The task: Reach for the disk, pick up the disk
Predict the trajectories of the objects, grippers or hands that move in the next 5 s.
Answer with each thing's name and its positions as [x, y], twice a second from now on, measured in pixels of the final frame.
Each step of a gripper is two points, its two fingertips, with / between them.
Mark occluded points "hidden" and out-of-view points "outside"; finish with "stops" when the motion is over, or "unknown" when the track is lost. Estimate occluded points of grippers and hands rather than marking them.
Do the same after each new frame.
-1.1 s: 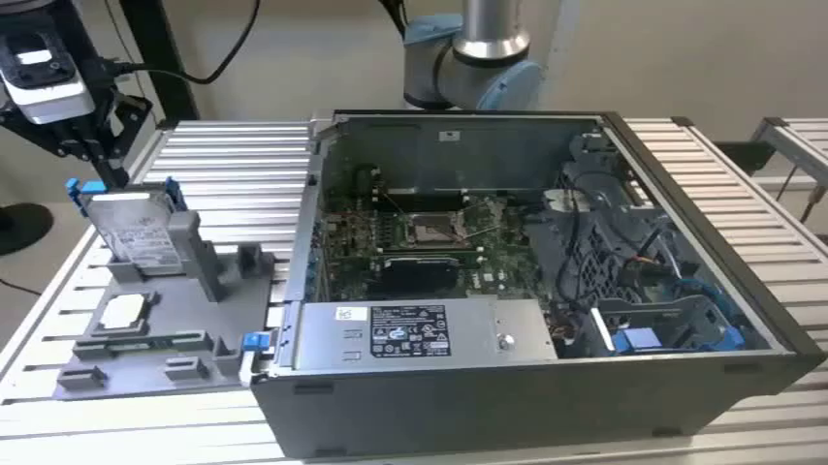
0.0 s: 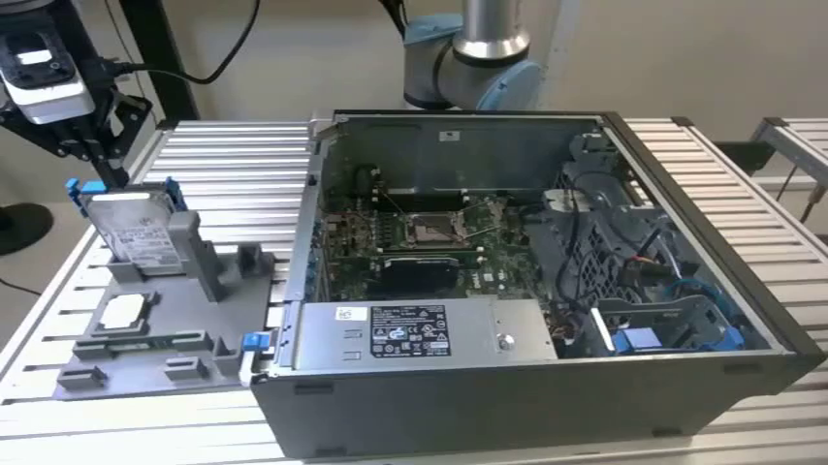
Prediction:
gripper: [124, 186]/[124, 186] [124, 184]/[124, 184] [131, 172]/[131, 172] [132, 160]/[132, 160] [114, 159]/[114, 159] [93, 160]/[93, 160] [81, 163]/[81, 163] [76, 171]/[76, 171] [74, 177]/[74, 177] [82, 178]/[82, 178] [83, 178]/[83, 178]

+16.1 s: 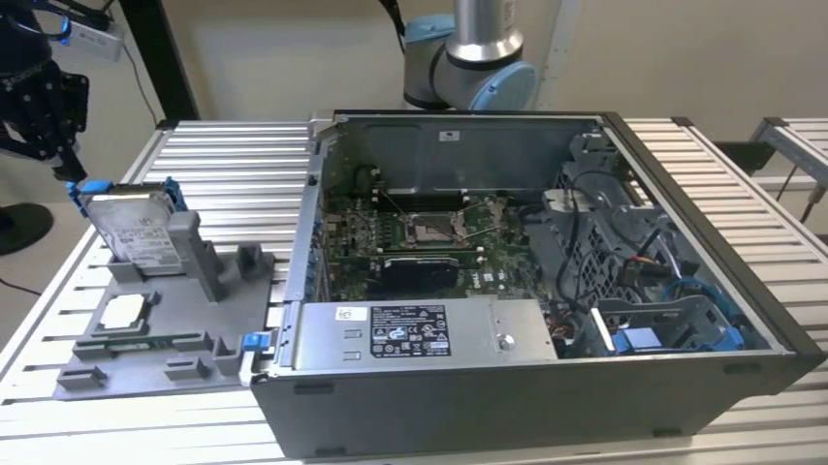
gripper: [76, 180]/[76, 180] [80, 181]/[80, 181] [83, 181]/[83, 181] [87, 181]/[87, 181] [94, 163]/[73, 190] [101, 147]/[60, 198] [101, 146]/[60, 198] [100, 146]/[61, 198] [103, 145]/[64, 196] [109, 146]/[72, 196] [109, 151]/[73, 200]

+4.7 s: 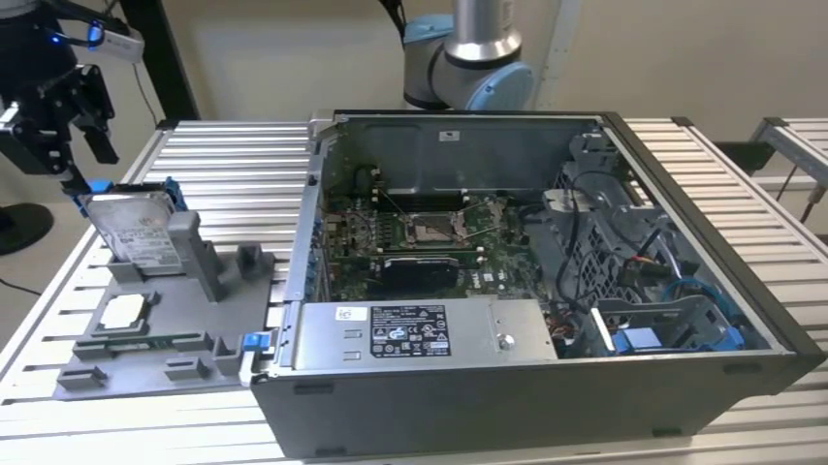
gripper: [109, 148]/[73, 197] [110, 153]/[74, 203] [112, 160]/[78, 209] [115, 166]/[84, 215] [117, 172]/[88, 221] [118, 174]/[89, 223] [120, 177]/[92, 227] [123, 183]/[96, 233] [126, 189]/[100, 238] [129, 194]/[103, 244] [131, 199]/[106, 248]

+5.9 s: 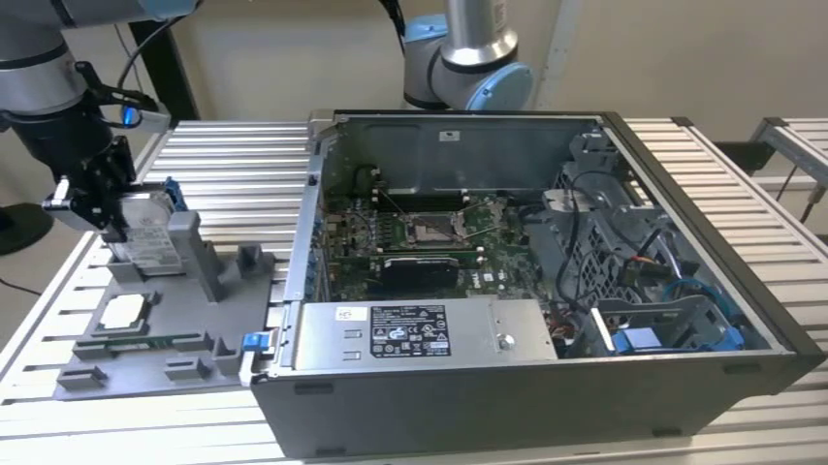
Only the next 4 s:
gripper: [132, 201]/[108, 250] [132, 201]/[108, 250] [129, 217]/[117, 241] [125, 232]/[125, 232] [125, 232]/[125, 232] [125, 232]/[125, 232] [125, 232]/[125, 232] [125, 231]/[125, 231] [122, 226]/[122, 226]

